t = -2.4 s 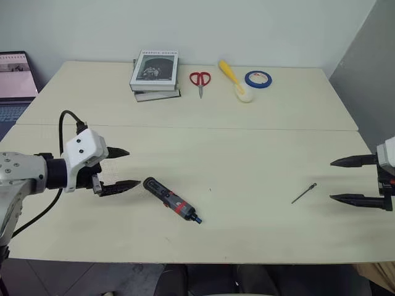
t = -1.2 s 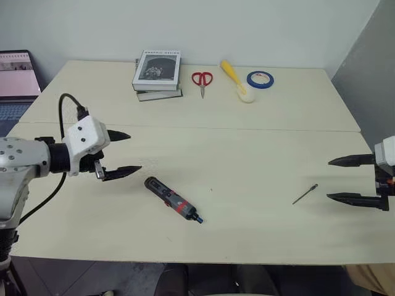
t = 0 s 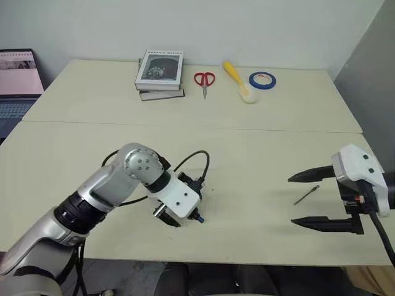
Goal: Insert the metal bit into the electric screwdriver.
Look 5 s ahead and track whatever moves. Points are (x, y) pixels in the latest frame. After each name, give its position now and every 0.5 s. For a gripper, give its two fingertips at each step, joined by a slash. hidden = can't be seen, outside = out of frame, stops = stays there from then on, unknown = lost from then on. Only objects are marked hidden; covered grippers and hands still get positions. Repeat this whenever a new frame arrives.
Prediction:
black and red electric screwdriver: (172, 199) (172, 199) (172, 199) (175, 199) (178, 197) (181, 193) (187, 174) (210, 155) (220, 131) (213, 141) (204, 146)
left gripper: (196, 200)/(180, 226) (195, 199)/(181, 222) (195, 202)/(183, 224) (196, 207)/(187, 221) (199, 206)/(192, 217) (202, 201)/(196, 213) (208, 172)/(206, 184) (229, 137)/(235, 152) (229, 107)/(240, 115) (216, 118)/(228, 124) (201, 125)/(214, 132)
right gripper: (288, 180)/(291, 221) (289, 187)/(293, 228) (288, 191)/(293, 231) (287, 191)/(293, 232) (283, 190)/(291, 233) (284, 184)/(290, 227) (285, 168)/(287, 209) (285, 149)/(284, 189) (281, 134)/(276, 174) (274, 126)/(265, 165) (270, 129)/(262, 168)

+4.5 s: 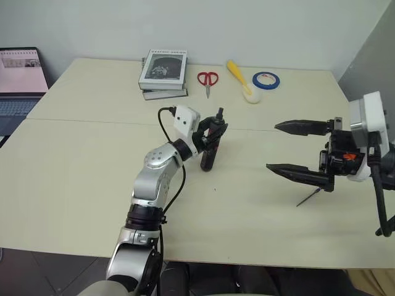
black and red electric screwdriver: (213, 141) (204, 146) (202, 148) (204, 150) (223, 148) (225, 154) stops
long metal bit: (309, 196) (309, 196) (309, 196) (309, 196) (309, 196) (309, 196) (309, 196) (308, 195) (307, 194) (306, 194) (305, 187)
left gripper: (216, 118)/(228, 124) (201, 125)/(214, 132) (198, 127)/(212, 135) (200, 129)/(214, 137) (222, 128)/(236, 137) (225, 134)/(238, 143) stops
right gripper: (274, 126)/(265, 165) (270, 129)/(262, 168) (269, 131)/(261, 169) (271, 132)/(262, 169) (289, 147)/(282, 182) (302, 165)/(308, 196) (306, 176)/(320, 204) (302, 181)/(319, 206) (301, 184)/(317, 203) (304, 187)/(313, 197) (306, 184)/(309, 188)

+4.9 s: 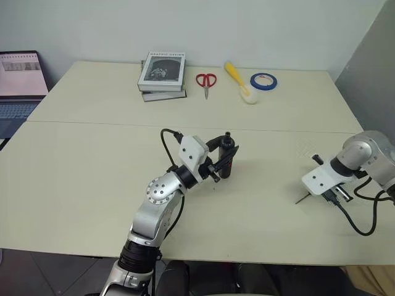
black and red electric screwdriver: (226, 156) (223, 152) (220, 148) (218, 144) stops
long metal bit: (309, 194) (293, 160) (277, 126) (252, 101) (231, 86) (224, 83) (219, 91) (220, 95) (221, 96) (222, 95) (221, 100)
left gripper: (225, 136)/(239, 146) (222, 132)/(236, 141) (219, 128)/(233, 137) (216, 124)/(230, 131) stops
right gripper: (310, 190)/(313, 194) (292, 160)/(293, 163) (274, 130)/(274, 133) (250, 107)/(248, 110) (230, 93)/(228, 95) (224, 90)/(221, 92) (220, 97)/(217, 99) (220, 100)/(217, 102) (221, 102)/(218, 103) stops

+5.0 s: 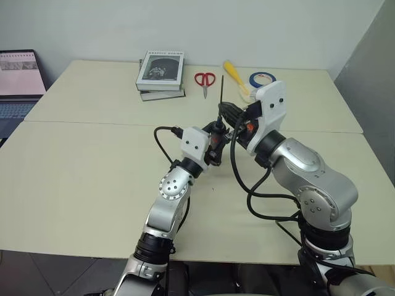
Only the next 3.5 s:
black and red electric screwdriver: (217, 142) (217, 142) (217, 142) (204, 127) (188, 134) (185, 149) (187, 149) (189, 149)
long metal bit: (221, 100) (222, 100) (222, 100) (224, 89) (226, 122) (227, 157) (228, 160) (230, 163)
left gripper: (216, 122)/(230, 129) (216, 122)/(230, 129) (216, 121)/(230, 128) (209, 106)/(222, 116) (203, 123)/(207, 136) (194, 144)/(194, 159) (171, 139)/(174, 160) (147, 134)/(154, 161)
right gripper: (222, 104)/(218, 105) (223, 103)/(211, 109) (241, 96)/(219, 109) (264, 112)/(243, 134) (276, 136)/(263, 168) (278, 150)/(270, 184) (283, 153)/(277, 187) (289, 157)/(284, 191)

